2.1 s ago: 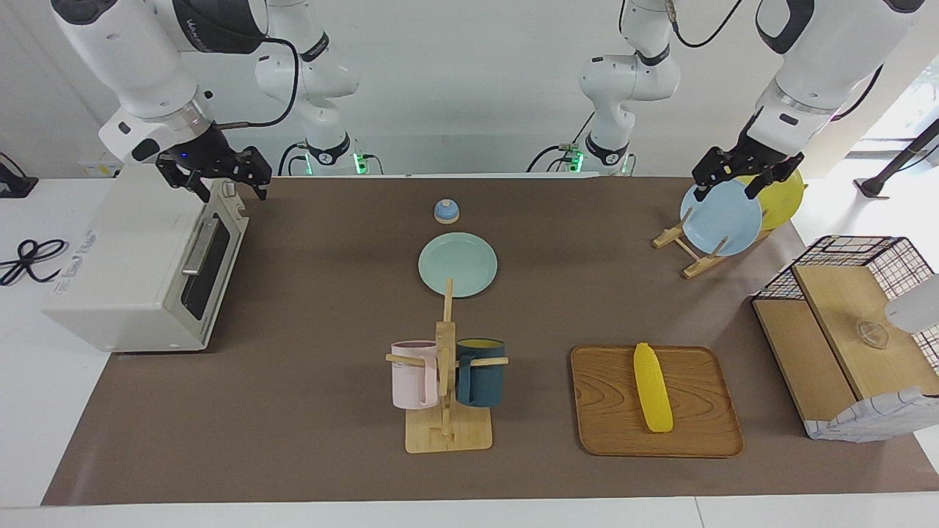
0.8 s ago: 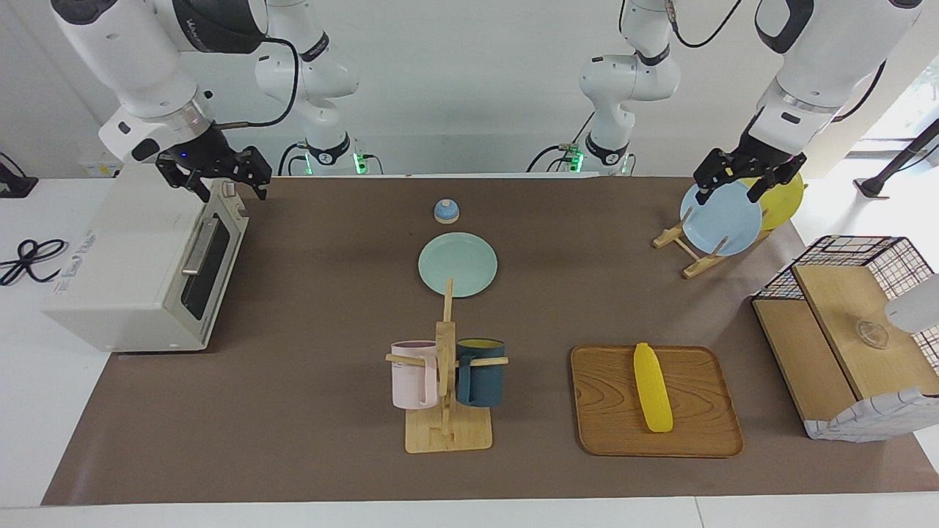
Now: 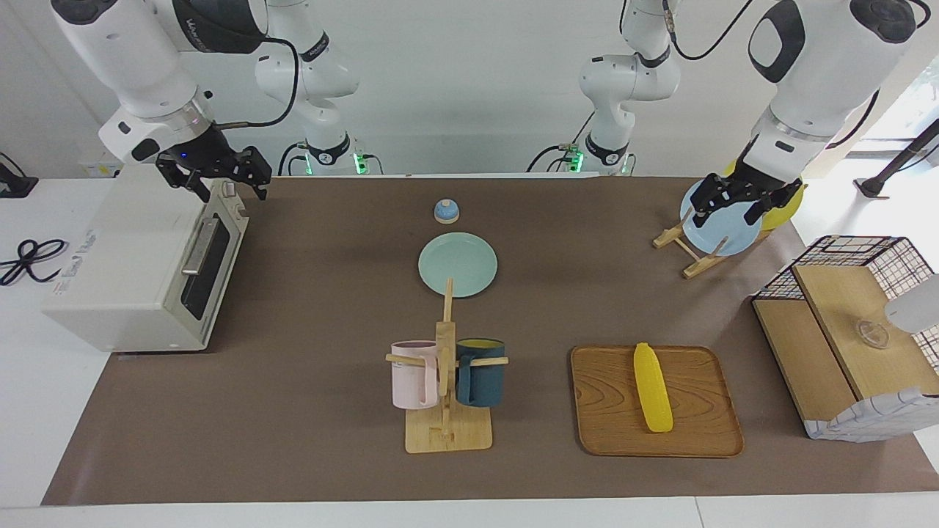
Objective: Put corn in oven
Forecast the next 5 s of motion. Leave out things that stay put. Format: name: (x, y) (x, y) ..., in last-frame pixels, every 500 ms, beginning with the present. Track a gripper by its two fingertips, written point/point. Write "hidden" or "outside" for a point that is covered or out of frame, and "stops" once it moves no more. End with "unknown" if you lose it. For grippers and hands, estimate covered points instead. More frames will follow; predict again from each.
yellow corn cob: (653, 387) (653, 387) (653, 387) (653, 387) (653, 387) (652, 387) (649, 389) (638, 331) (600, 289) (524, 258) (472, 259)
robot's left gripper: (699, 238)/(746, 235) (683, 295)/(728, 291) (660, 362)/(704, 359) (652, 392)/(695, 389) (643, 398)/(685, 396) (640, 401)/(672, 400) (638, 401)/(661, 399) (627, 346)/(651, 344) (545, 276)/(569, 275) (478, 264)/(501, 265) (455, 272)/(477, 273)
robot's right gripper: (209, 198)/(261, 196) (209, 198)/(261, 196) (209, 198)/(261, 196) (210, 198)/(262, 196) (210, 198)/(262, 196) (210, 198)/(262, 196) (210, 198)/(262, 196) (210, 198)/(262, 196) (209, 198)/(261, 196) (217, 201)/(258, 199) (239, 202)/(239, 202)

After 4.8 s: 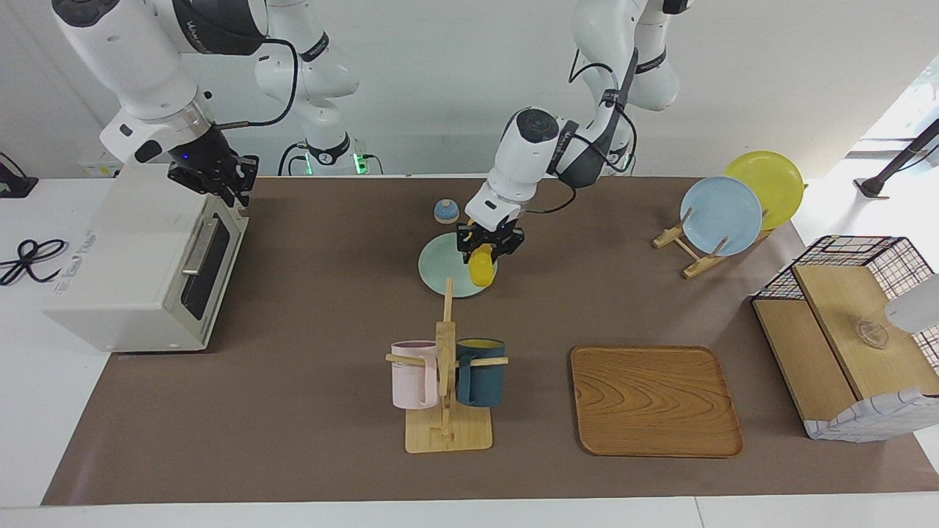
yellow corn cob: (478, 254) (464, 266) stops
toaster oven door with glass window: (211, 264) (211, 264) (211, 264) (211, 264) (211, 264) (211, 264) (212, 264) (225, 269) (245, 279) (255, 288) (257, 289)
robot's left gripper: (465, 264)/(488, 266) (447, 279)/(469, 280) (447, 279)/(469, 280) (442, 272)/(463, 274) (441, 272)/(472, 274) (473, 261)/(511, 264) (546, 258)/(587, 258) (655, 250)/(699, 245) (685, 243)/(729, 239) (685, 227)/(732, 224) (694, 213)/(741, 209)
robot's right gripper: (231, 203)/(246, 202) (235, 201)/(236, 201) (237, 203)/(237, 203) (234, 202)/(234, 201) (218, 220)/(219, 220) (199, 234)/(200, 234) (197, 241)/(198, 241) (246, 256)/(246, 256) (282, 277)/(282, 277) (302, 287)/(303, 287) (352, 282)/(352, 282)

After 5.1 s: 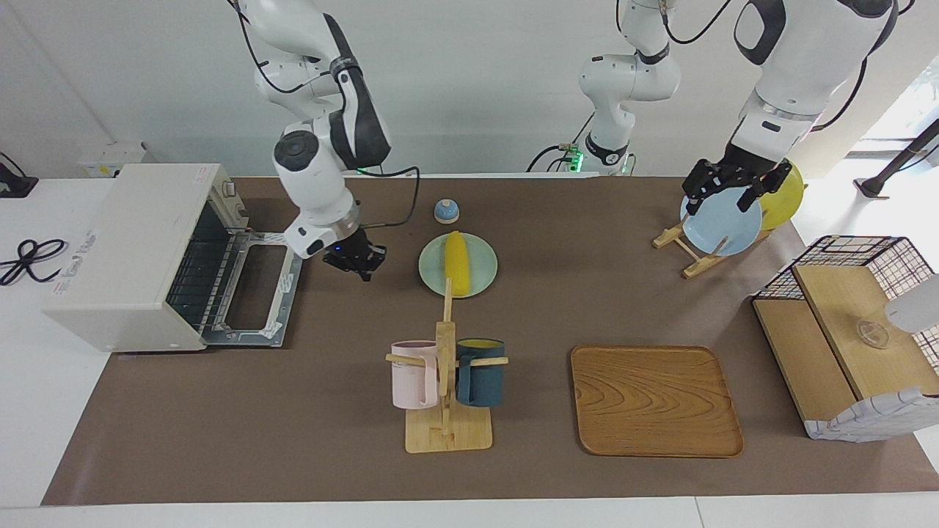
yellow corn cob: (458, 264) (458, 264) (458, 264) (448, 266) (413, 273) (375, 280) (312, 277) (248, 273) (229, 273) (215, 273) (204, 273)
light green plate: (458, 264) (458, 264) (458, 264) (449, 266) (416, 273) (381, 280) (317, 277) (253, 273) (231, 273) (215, 274) (201, 274)
robot's left gripper: (695, 211)/(742, 207) (686, 225)/(734, 223) (679, 219)/(727, 218) stops
robot's right gripper: (367, 279)/(367, 279) (454, 256)/(464, 256) (486, 271)/(505, 272) (485, 271)/(501, 272) (483, 269)/(484, 269) (423, 272)/(424, 272) (324, 275)/(325, 275) (276, 268)/(278, 268) (250, 271)/(252, 271) (237, 268)/(238, 268) (234, 268)/(244, 268)

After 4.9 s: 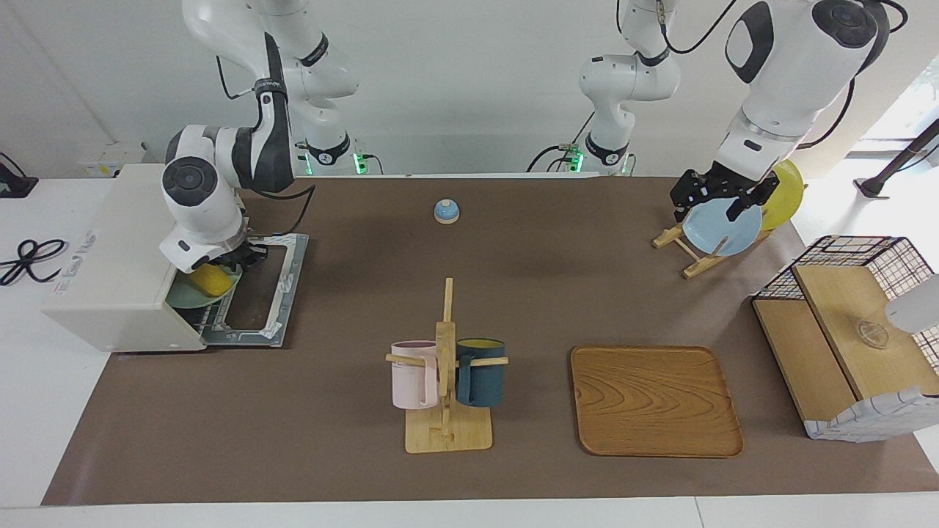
toaster oven door with glass window: (257, 289) (257, 289) (257, 289) (257, 289) (257, 289) (227, 271) (214, 265) stops
robot's right gripper: (234, 268)/(244, 268) (258, 272)/(259, 272) (303, 297)/(303, 297) (303, 296)/(304, 296) (296, 293)/(296, 293) (254, 265)/(255, 265) (204, 252)/(204, 251) (202, 246)/(202, 246) (191, 206)/(201, 205) (183, 194)/(231, 187) (197, 187)/(251, 179)

